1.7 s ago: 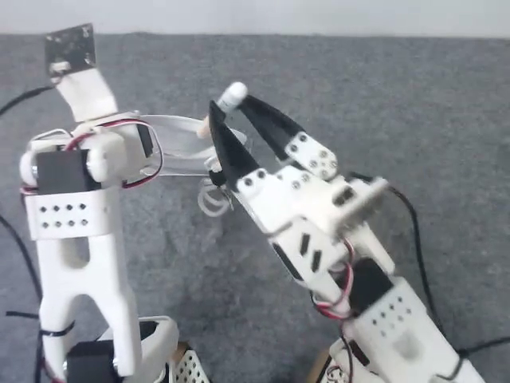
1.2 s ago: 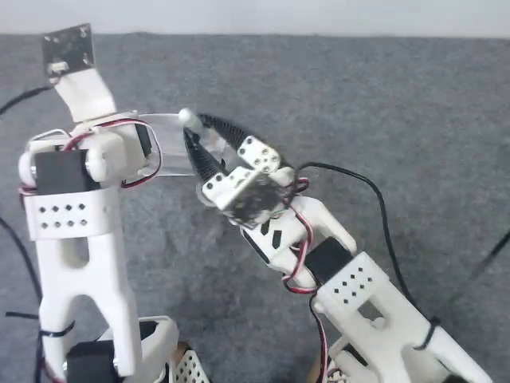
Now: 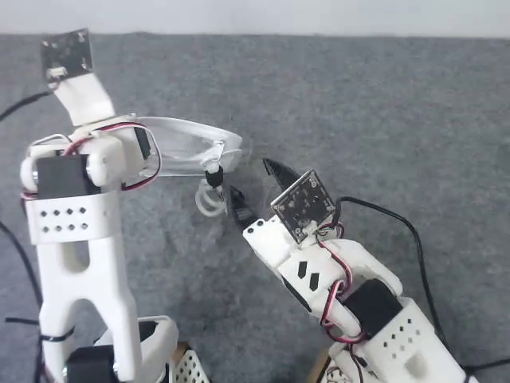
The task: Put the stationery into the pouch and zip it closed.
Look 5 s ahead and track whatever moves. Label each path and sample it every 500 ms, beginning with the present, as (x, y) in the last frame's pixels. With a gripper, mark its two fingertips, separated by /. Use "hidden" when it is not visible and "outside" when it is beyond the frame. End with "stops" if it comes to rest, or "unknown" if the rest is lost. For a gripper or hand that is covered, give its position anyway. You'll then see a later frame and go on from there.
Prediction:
translucent zipper pouch: (168, 149) (160, 148) (159, 148) (159, 148) (159, 148) (159, 148) (157, 147) (157, 146) (159, 146) (162, 145) (187, 156)
left gripper: (132, 165)/(139, 164) (126, 163)/(132, 162) (124, 163)/(131, 161) (124, 163)/(131, 161) (124, 163)/(131, 161) (124, 163)/(131, 161) (124, 163)/(130, 161) (124, 163)/(130, 161) (123, 163)/(137, 159) (123, 163)/(149, 155) (139, 161)/(193, 154)
right gripper: (231, 186)/(263, 159) (228, 193)/(259, 166) (209, 197)/(239, 167) (190, 194)/(219, 164) (186, 185)/(210, 163) (188, 174)/(204, 165) (189, 170)/(205, 159) (187, 168)/(205, 156) (189, 174)/(206, 163) (194, 187)/(210, 175) (202, 241)/(212, 227)

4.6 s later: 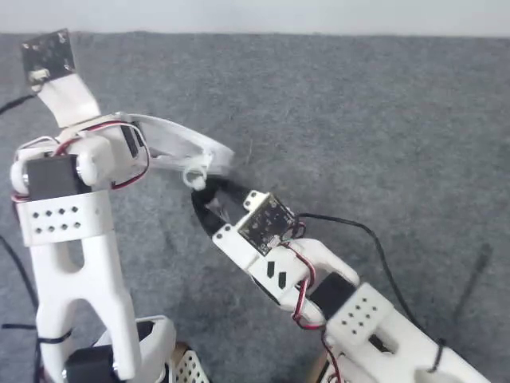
translucent zipper pouch: (163, 145) (195, 158) (228, 164) (256, 175) (282, 189) (292, 179) (294, 176) (292, 180) (294, 182) (290, 178) (281, 171)
left gripper: (123, 163)/(151, 154) (147, 161)/(202, 155) (173, 158)/(230, 162) (173, 157)/(229, 171) (169, 161)/(224, 176) (179, 172)/(233, 193) (198, 189)/(250, 214) (220, 199)/(267, 224) (232, 202)/(271, 227) (243, 198)/(267, 216) (252, 188)/(260, 197)
right gripper: (194, 190)/(210, 177) (202, 244)/(212, 231) (202, 255)/(213, 243) (211, 246)/(223, 234) (238, 221)/(253, 209) (256, 206)/(274, 193) (264, 198)/(284, 186) (264, 212)/(283, 199) (260, 220)/(279, 206) (259, 219)/(277, 204) (262, 209)/(281, 195)

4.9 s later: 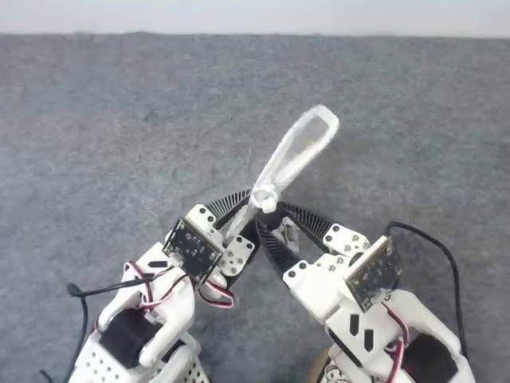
translucent zipper pouch: (282, 172) (277, 170) (276, 169) (272, 166) (269, 165) (273, 167) stops
left gripper: (252, 189)/(259, 199) (253, 183)/(262, 191) (253, 182)/(263, 189) (250, 180)/(261, 186) (248, 179)/(259, 185) (252, 181)/(261, 188) stops
right gripper: (258, 219)/(277, 203) (278, 173)/(297, 163) (283, 154)/(302, 146) (281, 138)/(300, 131) (291, 119)/(309, 113) (319, 103)/(333, 100) (348, 85)/(357, 85) (377, 66)/(386, 66) (417, 68)/(429, 69) (400, 100)/(436, 100) (341, 127)/(387, 120)

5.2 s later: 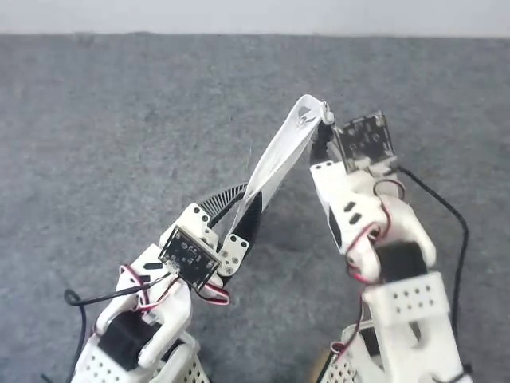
translucent zipper pouch: (274, 167) (275, 167) (271, 166) (267, 164) (254, 161) (235, 162) (208, 169) (180, 176) stops
left gripper: (251, 182)/(261, 190) (252, 182)/(262, 190) (247, 180)/(259, 188) (243, 179)/(255, 187) (220, 170)/(239, 174) (194, 161)/(219, 161) (163, 153)/(195, 150) (131, 144)/(171, 138) (137, 146)/(163, 142) (142, 148)/(156, 147) (145, 149)/(152, 149)
right gripper: (322, 123)/(365, 117) (335, 99)/(343, 93) (353, 104)/(378, 100) (371, 109)/(414, 107) (334, 125)/(378, 118) (307, 137)/(351, 127) (296, 141)/(339, 130) (285, 145)/(326, 134) (286, 144)/(313, 137) (287, 143)/(300, 140) (291, 144)/(296, 143)

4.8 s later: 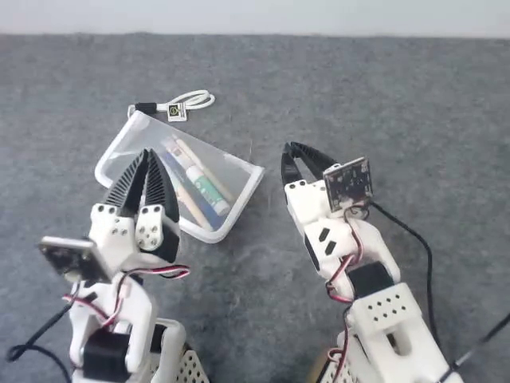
left gripper: (145, 149)/(152, 149) (145, 149)/(152, 149) (145, 149)/(152, 149) (147, 149)/(154, 149) (146, 147)/(152, 147) (142, 144)/(148, 144) (160, 172)/(166, 173) (178, 200)/(185, 202) (179, 221)/(186, 222) (180, 233)/(186, 235) (180, 233)/(186, 235)
right gripper: (287, 143)/(292, 142) (297, 146)/(303, 145) (307, 149)/(313, 148) (305, 158)/(310, 157) (301, 182)/(306, 181) (305, 216)/(311, 214) (316, 234)/(321, 232) (327, 252)/(332, 251) (327, 261)/(333, 260) (328, 266)/(333, 265) (328, 266)/(333, 265)

